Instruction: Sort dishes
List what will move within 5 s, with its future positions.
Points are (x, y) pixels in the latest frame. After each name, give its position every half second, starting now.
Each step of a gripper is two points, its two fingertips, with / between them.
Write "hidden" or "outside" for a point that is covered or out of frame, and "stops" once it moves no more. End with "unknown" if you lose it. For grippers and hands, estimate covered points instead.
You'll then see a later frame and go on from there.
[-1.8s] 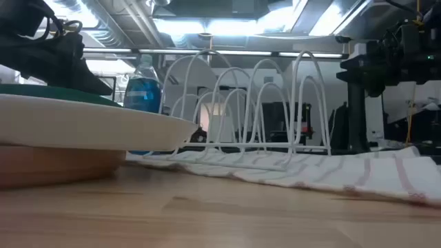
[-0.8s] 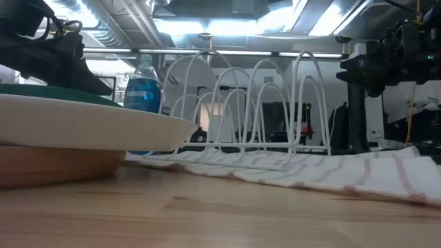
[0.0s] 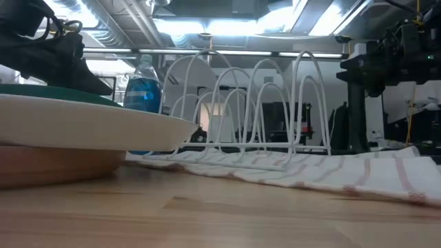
robot's right gripper: (340, 68)/(336, 77) (340, 65)/(336, 75) (347, 27)/(341, 45) (352, 13)/(344, 33) outside/(321, 12) outside outside/(214, 10) (184, 41)/(205, 68) (180, 104)/(208, 126) (163, 123)/(192, 146) (157, 141)/(177, 157)

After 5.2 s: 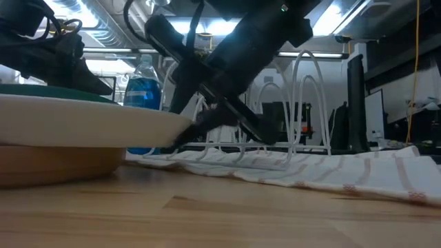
white plate: (79, 123) (69, 121) (71, 112) (86, 98) (100, 71) (116, 44) (138, 28) (151, 20) (148, 9) (155, 2) (161, 1)
dark green plate: (48, 107) (48, 104) (51, 117) (53, 126) stops
orange plate: (45, 163) (42, 163) (30, 161) (22, 163) stops
robot's left gripper: (111, 94)/(111, 93) (112, 92)/(112, 91) (116, 82)/(116, 81) (117, 77)/(117, 76) (117, 23)/(117, 23) outside outside outside outside outside outside
robot's right gripper: (159, 142)/(169, 150) (148, 132)/(150, 134) (158, 110)/(160, 112) (170, 69)/(172, 71) (173, 34)/(174, 35) (174, 13)/(174, 13) outside outside outside outside outside

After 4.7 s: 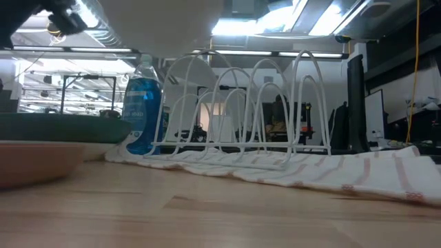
white plate: (160, 1) (162, 1) (164, 1) (158, 2) (151, 1) (150, 1) (151, 1) (154, 1) (156, 3) stops
robot's left gripper: outside outside outside (113, 5)/outside (112, 1)/outside (113, 5)/outside (113, 6)/outside (118, 20)/(114, 5) (119, 32)/(117, 18) (120, 38)/(118, 23) (119, 37)/(118, 22)

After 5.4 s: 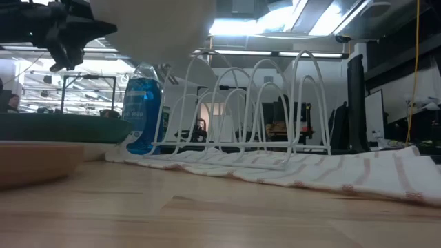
white plate: (153, 6) (148, 6) (142, 8) (140, 12) (139, 13) (140, 13) (140, 13) (142, 11) (146, 6) stops
robot's left gripper: (116, 26)/(116, 17) (116, 28)/(117, 18) (116, 36)/(118, 27) (114, 54)/(118, 44) (114, 53)/(118, 43) (113, 52)/(118, 43) (113, 51)/(118, 43) (114, 38)/(118, 35) (112, 5)/(114, 7) (111, 1)/(113, 3) outside

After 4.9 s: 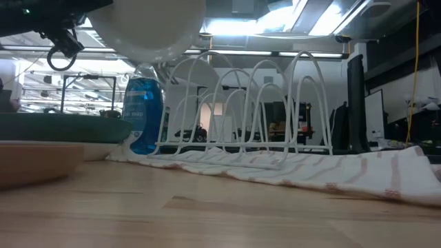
white plate: (146, 6) (145, 7) (145, 7) (145, 13) (144, 14) (144, 14) (143, 11) (141, 9) (139, 1) (131, 0) hidden
robot's left gripper: outside/(112, 0) outside outside (112, 0)/(112, 1) outside outside outside outside outside outside outside

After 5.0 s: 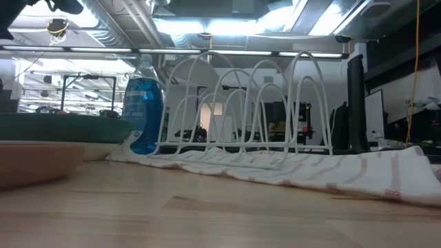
robot's right gripper: outside outside outside outside outside (295, 19)/(297, 26) (294, 27)/(296, 33) stops

